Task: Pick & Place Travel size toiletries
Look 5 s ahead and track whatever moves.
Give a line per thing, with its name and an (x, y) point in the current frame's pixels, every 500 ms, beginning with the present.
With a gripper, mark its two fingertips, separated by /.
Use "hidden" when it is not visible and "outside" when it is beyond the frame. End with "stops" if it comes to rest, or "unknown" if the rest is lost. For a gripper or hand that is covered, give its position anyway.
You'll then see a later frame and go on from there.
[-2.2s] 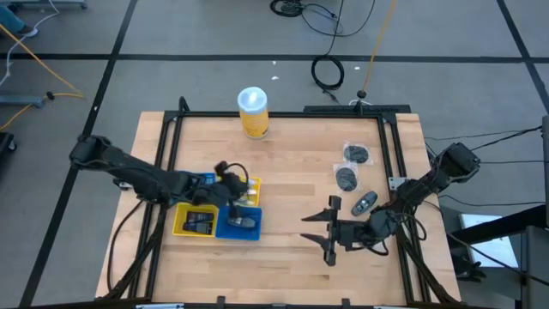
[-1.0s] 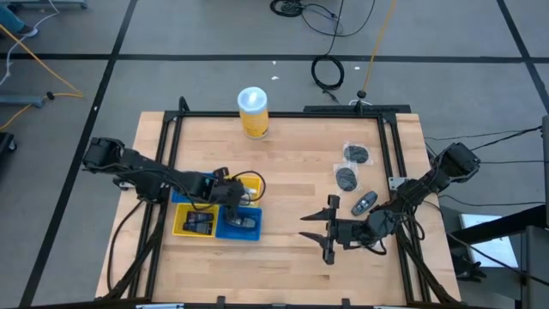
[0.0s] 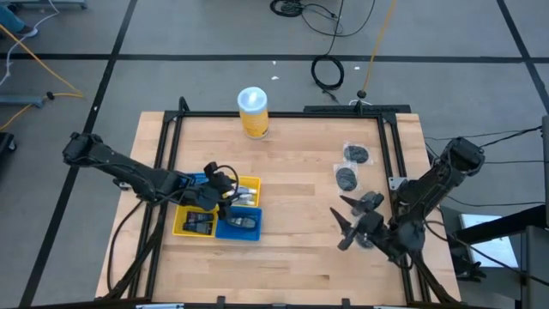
round dark soap in clear wrapper: (365, 233) (365, 233) hidden hidden hidden (298, 236) (291, 208) (287, 192) (287, 189) (283, 190) (284, 193)
robot's left gripper: (238, 182)/(242, 194) (238, 182)/(242, 194) (239, 182)/(243, 194) (239, 182)/(243, 194) (239, 182)/(243, 194) (251, 190)/(253, 202) (273, 216)/(271, 229) (277, 194)/(280, 208) (276, 184)/(280, 196) (279, 186)/(283, 198) (279, 191)/(281, 198)
robot's right gripper: (332, 207)/(341, 196) (333, 261)/(333, 245) (342, 256)/(347, 247) (351, 230)/(357, 225) (350, 229)/(353, 226) (304, 242)/(304, 242) (294, 203)/(294, 203) (288, 192)/(288, 192) (285, 191)/(285, 191) (281, 193)/(281, 193) (280, 196)/(280, 196)

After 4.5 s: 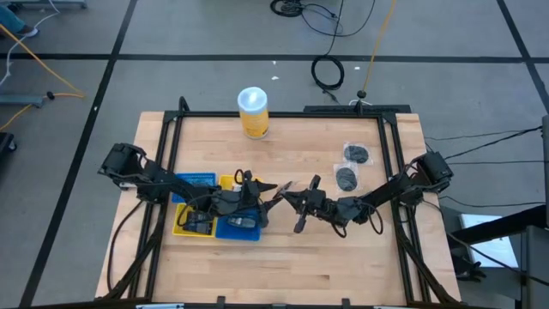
round dark soap in clear wrapper: (283, 190) (284, 193) (271, 191) (214, 188) (201, 188) stops
robot's left gripper: (279, 186)/(283, 198) (279, 191)/(281, 198) (267, 192)/(268, 195) (212, 181)/(213, 183) (183, 186)/(183, 188) (190, 185)/(191, 188) (187, 188)/(187, 188) (180, 172)/(182, 176) (233, 174)/(234, 175) (264, 207)/(264, 208) (268, 200)/(268, 202)
robot's right gripper: (281, 193)/(281, 193) (280, 196)/(280, 196) (288, 209)/(289, 204) (296, 220)/(298, 212) (295, 219)/(296, 211) (295, 219)/(296, 211) (295, 219)/(296, 211) (295, 219)/(296, 211) (295, 213)/(297, 206) (330, 198)/(334, 194) (304, 198)/(306, 193)

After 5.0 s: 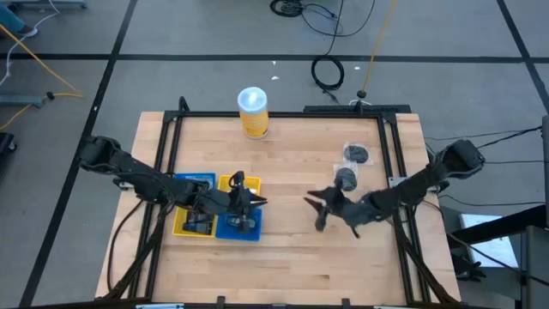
round dark soap in clear wrapper: (346, 179) hidden (346, 175) (328, 181) (311, 187) (292, 202) (284, 207) (282, 204) (262, 198) (205, 180) (202, 186)
robot's left gripper: (268, 200)/(268, 202) (267, 200)/(268, 202) (267, 201)/(267, 203) (267, 200)/(267, 202) (276, 200)/(277, 207) (276, 187)/(280, 204) (276, 197)/(277, 208) (276, 204)/(276, 206) (259, 199)/(259, 200) (202, 183)/(203, 183) (195, 185)/(196, 185)
robot's right gripper: (304, 198)/(306, 193) (334, 170)/(344, 166) (345, 166)/(354, 165) (327, 166)/(328, 165) (312, 173)/(312, 173) (287, 194)/(287, 194) (279, 200)/(279, 200) (279, 202)/(279, 202) (286, 215)/(288, 205) (288, 220)/(289, 209) (288, 219)/(289, 209)

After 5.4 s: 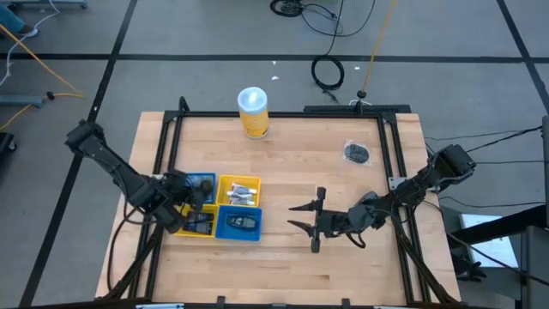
dark gray travel deodorant: (364, 203) (364, 203) (364, 203) (364, 203) (364, 203) (364, 203) (364, 203) hidden hidden hidden (369, 228)
robot's left gripper: (197, 188)/(198, 188) (195, 187)/(200, 189) (192, 178)/(202, 183) (195, 179)/(203, 184) (195, 186)/(197, 187) (197, 181)/(198, 182) (214, 179)/(215, 180) (234, 185)/(234, 186) stops
robot's right gripper: (288, 219)/(289, 209) (287, 218)/(289, 208) (287, 218)/(289, 208) (287, 218)/(288, 208) (287, 217)/(288, 207) (287, 219)/(289, 209) (298, 235)/(298, 225) (337, 196)/(343, 191) (355, 187)/(366, 183) (358, 198)/(375, 195) (338, 207)/(350, 198)

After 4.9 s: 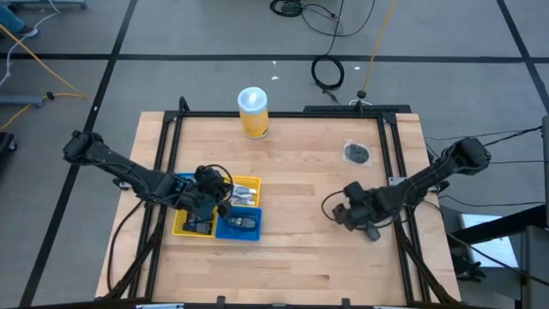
dark gray travel deodorant: (369, 228) (372, 228) (374, 229) (373, 230) (347, 230) (293, 231) (249, 231) (244, 231) (240, 231) stops
robot's left gripper: (234, 185)/(235, 186) (234, 185)/(235, 185) (234, 185)/(235, 185) (234, 185)/(235, 186) (234, 185)/(235, 186) (240, 191)/(240, 193) (234, 206)/(235, 207) stops
robot's right gripper: (340, 206)/(353, 199) (365, 212)/(379, 202) (367, 224)/(381, 215) (366, 234)/(377, 226) (325, 234)/(330, 227) (283, 230)/(283, 218) (240, 236)/(241, 223) (241, 233)/(242, 220) (241, 234)/(242, 220) (267, 222)/(269, 209) (326, 188)/(333, 181)

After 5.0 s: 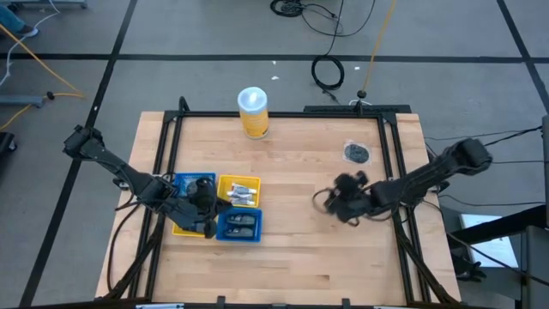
round dark soap in clear wrapper: (356, 154) (356, 154) (355, 154) (345, 155) (327, 164) (304, 174) (292, 179) (278, 183) (256, 185) (235, 187) (209, 184)
robot's left gripper: (234, 205)/(234, 206) (235, 196)/(235, 197) (241, 193)/(241, 195) (241, 194)/(242, 196) (246, 189)/(246, 191) (274, 189)/(278, 199) (271, 181)/(280, 193) (276, 185)/(279, 190) (272, 186)/(273, 188) (230, 191)/(231, 191) (184, 184)/(185, 185)
robot's right gripper: (326, 188)/(333, 181) (350, 156)/(359, 155) (351, 153)/(361, 150) (346, 156)/(349, 155) (328, 164)/(329, 164) (307, 175)/(307, 175) (285, 184)/(285, 184) (284, 186)/(284, 186) (286, 193)/(288, 188) (296, 215)/(299, 200) (296, 212)/(299, 198)

